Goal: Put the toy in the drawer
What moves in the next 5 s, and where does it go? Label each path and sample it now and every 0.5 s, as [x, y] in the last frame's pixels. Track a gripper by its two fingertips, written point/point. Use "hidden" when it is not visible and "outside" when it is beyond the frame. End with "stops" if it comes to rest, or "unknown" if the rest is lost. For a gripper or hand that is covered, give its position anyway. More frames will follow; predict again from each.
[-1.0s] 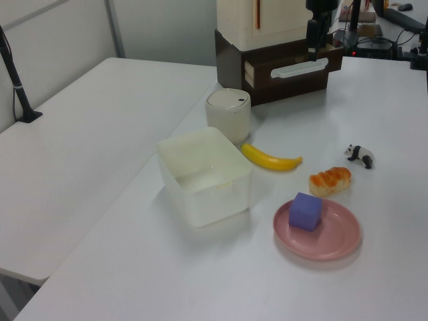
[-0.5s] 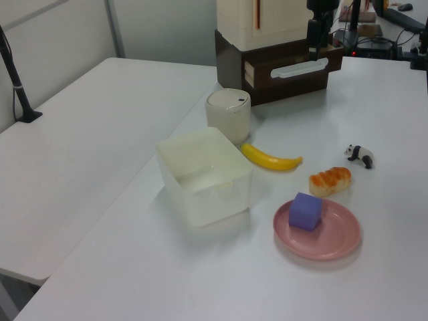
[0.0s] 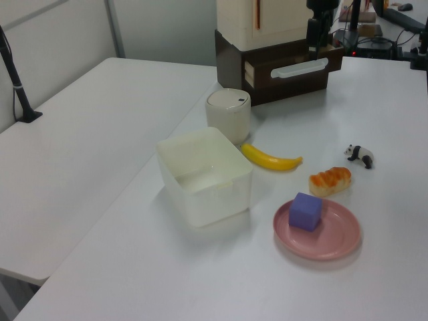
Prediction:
toy panda: [360, 156] [360, 156] [360, 156] [360, 156] [360, 156] [360, 156] [358, 149] [341, 115] [325, 75] [317, 56] [312, 48]
gripper: [322, 46]/[313, 59] [326, 43]/[315, 54] [338, 61]/[326, 73] [355, 99]/[347, 113] [364, 124]/[357, 138] [365, 139]/[359, 153] [363, 148]/[360, 155] [343, 110]/[339, 116] [327, 71]/[324, 75] [317, 51]/[314, 57] [319, 46]/[318, 52]

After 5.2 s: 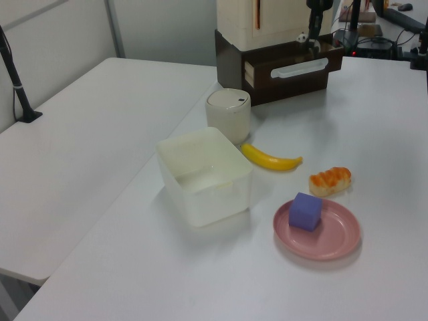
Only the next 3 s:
toy panda: [310, 43] [303, 42] [299, 48] [296, 55] stops
gripper: [310, 41]/[310, 47] [303, 37]/[305, 44] [293, 40]/[295, 49] [286, 35]/[285, 50] [287, 51]/[281, 66] [298, 56]/[290, 71] [301, 54]/[291, 69]

